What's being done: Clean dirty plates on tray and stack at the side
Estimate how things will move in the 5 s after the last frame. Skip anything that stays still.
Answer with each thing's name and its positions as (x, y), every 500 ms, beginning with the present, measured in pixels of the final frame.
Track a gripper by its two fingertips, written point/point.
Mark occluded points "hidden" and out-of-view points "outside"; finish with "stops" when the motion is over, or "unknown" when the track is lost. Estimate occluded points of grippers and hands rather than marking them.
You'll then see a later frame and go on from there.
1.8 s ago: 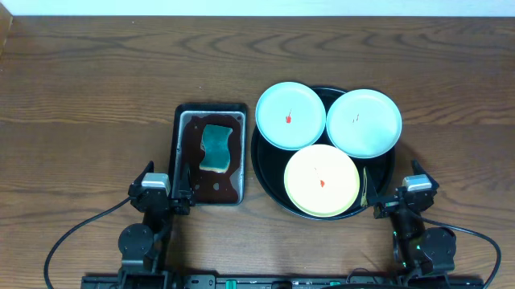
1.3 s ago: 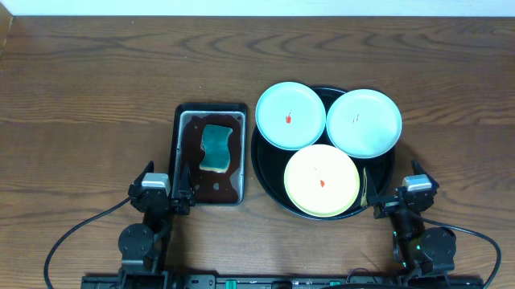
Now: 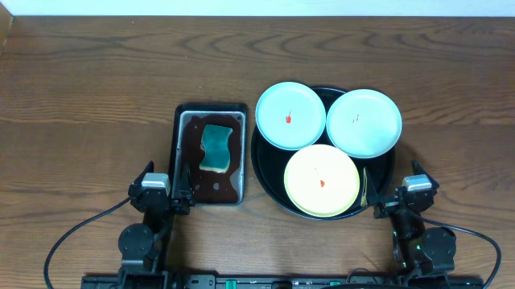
robot's left gripper: (158, 158)/(192, 162) (158, 158)/(192, 162) (158, 158)/(192, 162) (161, 169)/(192, 169) (160, 157)/(191, 154) (163, 150)/(194, 147) (166, 128)/(197, 126) (198, 129)/(222, 130) (214, 137)/(234, 139) (214, 138)/(234, 140) (224, 141)/(226, 141)
robot's right gripper: (366, 169)/(410, 162) (366, 169)/(410, 162) (367, 168)/(411, 161) (366, 168)/(409, 163) (364, 157)/(406, 153) (354, 157)/(392, 153) (349, 156)/(387, 151) stops

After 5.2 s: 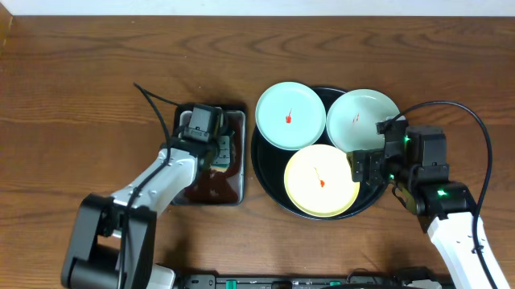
green and yellow sponge: (219, 149) (216, 149) (218, 149) (220, 150) (228, 157) (234, 159) (224, 146) (213, 132) (215, 127) (220, 123) (220, 123)
robot's left gripper: (224, 141)/(226, 141) (221, 140)/(223, 140) (224, 147)/(225, 147) (226, 142)/(227, 142) (234, 151)/(235, 150) (243, 153)/(245, 153) (235, 145)/(237, 145) (212, 123)/(213, 122) (217, 121)/(219, 121) (220, 115)/(221, 115) (220, 115)/(221, 116)
robot's right gripper: (349, 155)/(386, 151) (348, 156)/(385, 152) (345, 163)/(381, 160) (345, 170)/(367, 169) (349, 172)/(359, 172) (349, 172)/(358, 172) (349, 172)/(359, 172) (348, 172)/(358, 172) (346, 171)/(357, 171) (346, 173)/(356, 173) (349, 173)/(353, 173)

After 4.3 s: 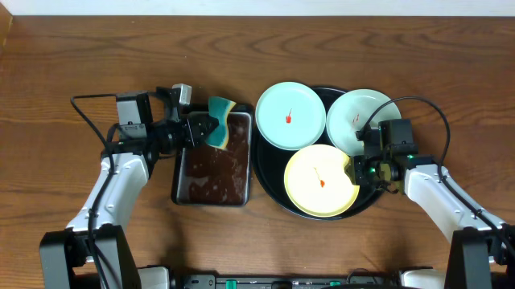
green and yellow sponge: (219, 123) (220, 123) (219, 123) (218, 123) (224, 142) (248, 140) (295, 151) (314, 168) (314, 167) (319, 171) (308, 168)
robot's left gripper: (219, 115)/(220, 115) (220, 115)/(221, 116) (220, 115)/(221, 116) (219, 115)/(220, 116) (232, 134)/(233, 134) (247, 124)/(249, 124) (309, 147)/(311, 147) (323, 173)/(325, 173) (319, 157)/(321, 158) (329, 174)/(331, 174) (313, 169)/(315, 170)

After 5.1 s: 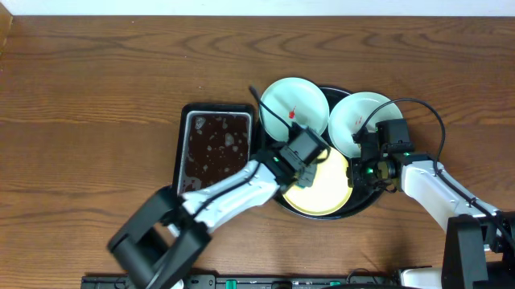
green and yellow sponge: (304, 165) (259, 147) (223, 141) (224, 148) (224, 154) (224, 157) (226, 155) (228, 153) (227, 154) (226, 155) (224, 156)
yellow plate: (316, 179) (315, 179) (311, 177) (316, 158) (322, 138) (321, 125) stops
robot's left gripper: (310, 163)/(312, 163) (262, 137)/(265, 137) (227, 131)/(229, 131) (228, 133)/(230, 133) (230, 144)/(232, 144) (223, 143)/(243, 145) (232, 147)/(235, 148) (221, 141)/(245, 144) (224, 149)/(238, 150) (227, 152)/(233, 153) (222, 140)/(245, 141)
robot's right gripper: (349, 174)/(349, 174) (348, 174)/(351, 174) (344, 172)/(344, 172) (370, 143)/(370, 143) (367, 121)/(367, 121) (352, 116)/(352, 116) stops

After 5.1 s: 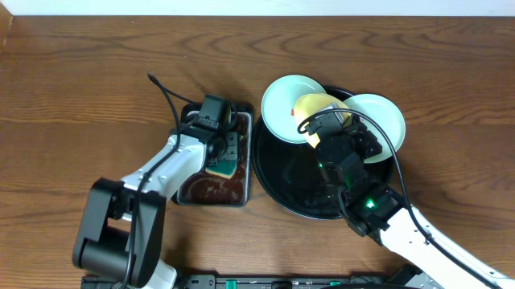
yellow plate: (323, 124) (323, 124) (326, 126) (328, 128) (336, 123) (350, 109) (427, 121) (460, 129) (459, 134) (458, 139) (458, 140)
robot's left gripper: (224, 142)/(243, 143) (223, 138)/(239, 138) (221, 141)/(239, 141) (229, 145)/(232, 145) stops
robot's right gripper: (355, 115)/(355, 115) (355, 115)/(355, 115) (355, 116)/(355, 116) (355, 118)/(355, 118) (367, 116)/(367, 116) (387, 116)/(387, 116) (465, 144)/(465, 144) (476, 166)/(476, 169) (450, 125)/(459, 136) (400, 121)/(412, 125) (403, 128)/(403, 128)

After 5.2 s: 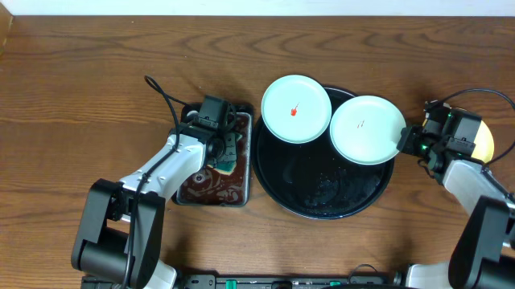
green and yellow sponge: (225, 153) (225, 153) (220, 141) (218, 139) (215, 136) (219, 131) (229, 124) (231, 119) (231, 117) (231, 114) (231, 112)
mint plate with faint streaks: (368, 130) (345, 153) (327, 161) (327, 166) (327, 171) stops
robot's left gripper: (229, 146)/(231, 146) (230, 146)/(231, 146) (226, 133)/(228, 133) (229, 148)/(231, 148) (230, 138)/(231, 138) (221, 126)/(223, 126) (236, 118)/(237, 118) (228, 112)/(229, 112) (229, 113)/(230, 113) (229, 109)/(230, 109) (229, 108)/(230, 109)
robot's right gripper: (404, 130)/(404, 130) (381, 152)/(381, 152) (362, 161)/(362, 161) (362, 161)/(362, 161) (362, 165)/(362, 165) (362, 180)/(362, 180) (364, 174)/(364, 174) stops

